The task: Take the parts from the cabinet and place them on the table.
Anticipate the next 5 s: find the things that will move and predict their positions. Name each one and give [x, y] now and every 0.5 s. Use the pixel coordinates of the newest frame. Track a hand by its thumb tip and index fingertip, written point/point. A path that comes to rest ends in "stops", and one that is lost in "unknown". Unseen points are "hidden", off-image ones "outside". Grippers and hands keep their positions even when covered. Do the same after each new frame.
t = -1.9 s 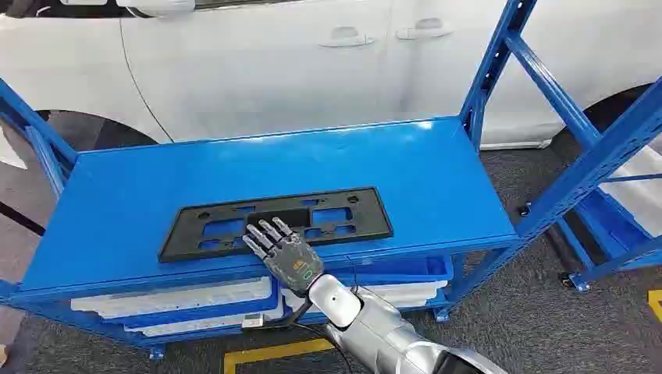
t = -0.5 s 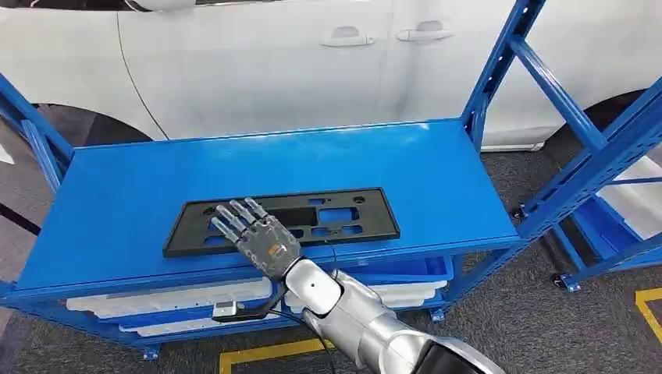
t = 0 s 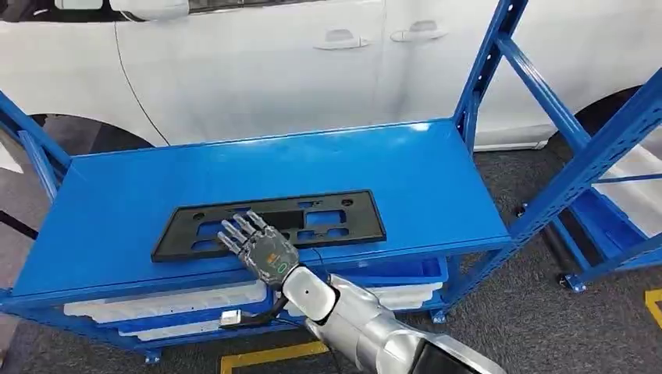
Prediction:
black license plate holder: [270, 225] [282, 223] [284, 224] [287, 223] [276, 211] [335, 141] [415, 95] [415, 130] [398, 161] [398, 168] [410, 195]
five-fingered robot hand: [237, 263]/[218, 235] [261, 236]/[253, 220] [266, 237]/[258, 221] [268, 235]/[260, 220] [269, 221]/[257, 207] [326, 173]/[337, 158] [405, 143]/[425, 107] [413, 183]/[413, 132] [400, 217]/[388, 166] [399, 223]/[385, 173] [415, 245]/[402, 198]

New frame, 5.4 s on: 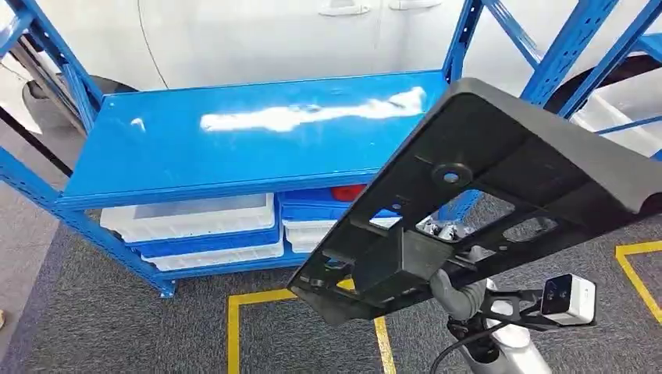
black license plate holder: [426, 227] [428, 220] [429, 212] [429, 203] [427, 190] [426, 198] [420, 212] [420, 215] [421, 215] [422, 215] [429, 215]
five-fingered robot hand: [438, 274]/[424, 229] [435, 267]/[424, 223] [432, 260]/[424, 217] [432, 251]/[425, 209] [429, 238]/[426, 197] [427, 248]/[420, 204] [419, 260]/[410, 215] [419, 263]/[412, 218] [422, 264]/[417, 218] [424, 264]/[422, 219] [433, 264]/[425, 218]

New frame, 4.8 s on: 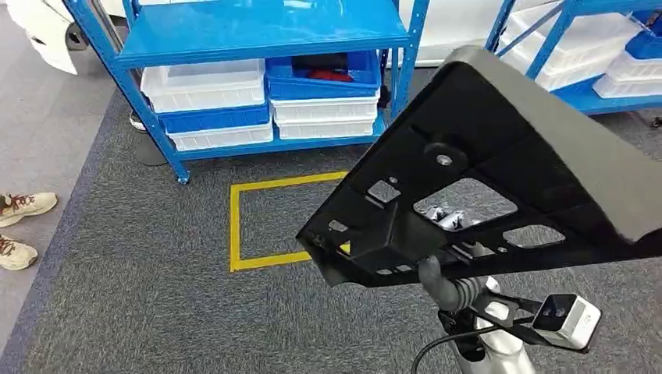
black license plate holder: [426, 211] [434, 222] [440, 222] [429, 253] [419, 284] [409, 315] [404, 324] [402, 340] [400, 359] [394, 369] [382, 365]
five-fingered robot hand: [427, 260]/[424, 215] [442, 269]/[426, 222] [448, 264]/[434, 219] [431, 278]/[415, 236] [415, 291]/[395, 253] [398, 305]/[375, 271] [400, 313]/[375, 278] [409, 334]/[385, 302] [420, 358]/[398, 332] [423, 372]/[403, 348] [417, 372]/[396, 346]

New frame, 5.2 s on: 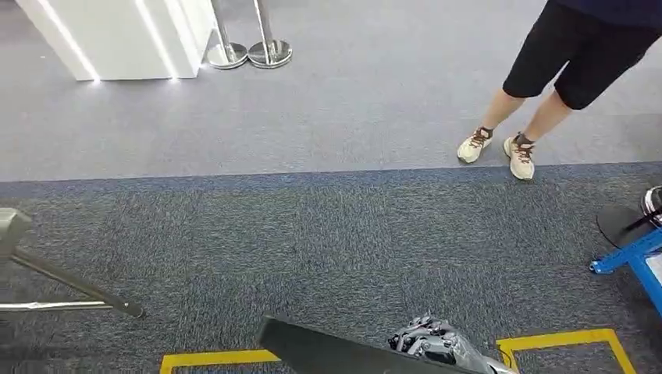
black license plate holder: [378, 364] [388, 277] [385, 217] [385, 217] [385, 219] [385, 229] [390, 233] [400, 228] [409, 219] [409, 215] [411, 213]
five-fingered robot hand: [414, 372]/[393, 345] [403, 313]/[398, 274] [397, 253]/[391, 217] [395, 256]/[388, 218] [394, 260]/[387, 221] [398, 269]/[392, 230] [401, 272]/[397, 233] [409, 270]/[407, 230] [414, 264]/[412, 225] [412, 260]/[408, 222] [414, 258]/[412, 219]

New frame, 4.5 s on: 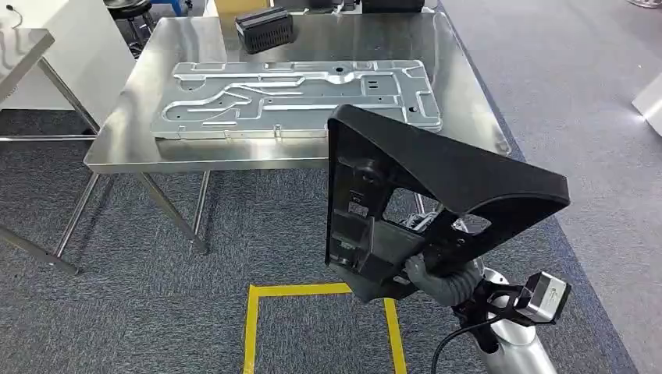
black license plate holder: [409, 215] [411, 213] [412, 209] [418, 204] [423, 200] [429, 196] [432, 193] [433, 191] [433, 178] [424, 118] [415, 58]
five-fingered robot hand: [412, 260]/[408, 222] [414, 258]/[412, 219] [413, 256]/[410, 217] [420, 250]/[417, 210] [424, 246]/[422, 205] [433, 241]/[431, 200] [439, 238]/[437, 197] [439, 237]/[436, 196] [437, 221]/[434, 181] [429, 150]/[432, 117] [422, 78]/[431, 53]

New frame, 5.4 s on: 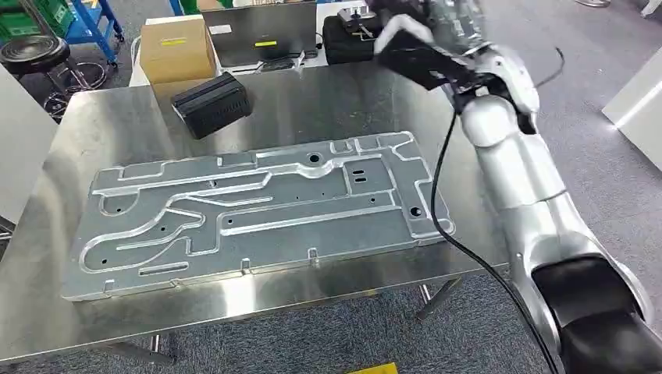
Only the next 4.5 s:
black license plate holder: [409, 10] [320, 180] [322, 202] [321, 201] [329, 200] [330, 198] [335, 188] [339, 179] [353, 161] [356, 141]
five-fingered robot hand: [416, 21]/[429, 2] [305, 182]/[295, 166] [310, 210]/[298, 194] [301, 213]/[288, 183] [351, 202]/[373, 139] [443, 190]/[509, 95] outside outside outside outside

